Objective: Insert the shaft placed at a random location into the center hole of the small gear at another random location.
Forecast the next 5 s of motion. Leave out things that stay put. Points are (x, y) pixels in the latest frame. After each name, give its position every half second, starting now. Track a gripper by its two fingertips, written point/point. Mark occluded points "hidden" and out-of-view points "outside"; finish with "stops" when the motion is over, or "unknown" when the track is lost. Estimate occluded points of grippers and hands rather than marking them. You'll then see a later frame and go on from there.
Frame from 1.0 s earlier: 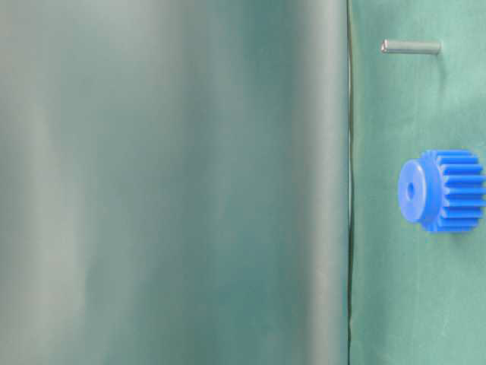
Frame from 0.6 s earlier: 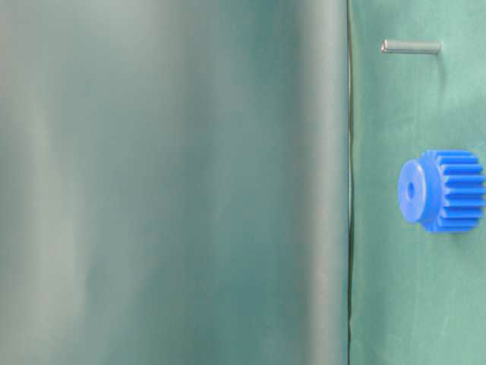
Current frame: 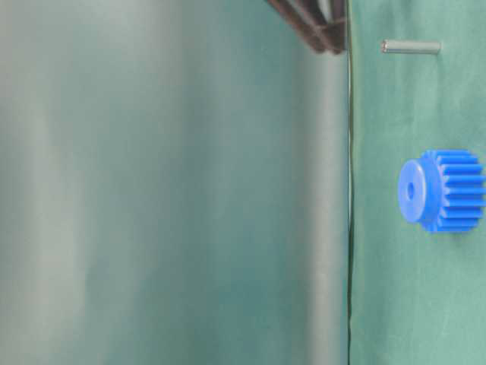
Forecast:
metal shaft: (411, 47) (411, 47) (410, 48) (386, 71) (363, 95) (353, 122) (365, 152) (377, 182) (383, 193) (385, 191) (398, 190)
black robot gripper: (337, 52)/(320, 51) (388, 59)/(369, 56) (385, 59)/(380, 57) (361, 83)/(356, 82) (336, 108)/(331, 106) (326, 135)/(321, 133) (337, 167)/(333, 165) (349, 198)/(344, 196) (354, 209)/(349, 207) (356, 208)/(351, 205) (369, 207)/(364, 205)

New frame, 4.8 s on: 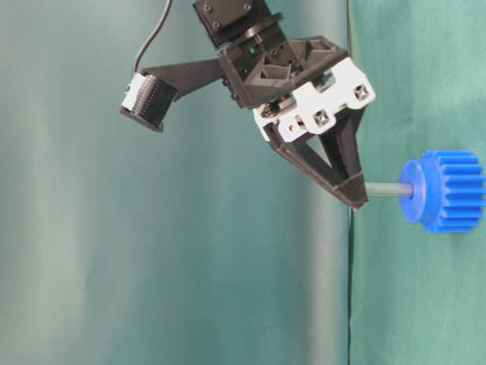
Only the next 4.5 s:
metal shaft: (389, 190) (410, 190) (427, 190) hidden hidden hidden (428, 190) stops
black robot gripper: (359, 207)/(355, 205) (382, 208)/(377, 206) (402, 209)/(397, 207) (406, 208)/(402, 205) (418, 213)/(384, 202) (349, 199)/(324, 190) (281, 161)/(263, 156) (227, 34)/(215, 42) (209, 4)/(200, 6) (211, 3)/(202, 5)

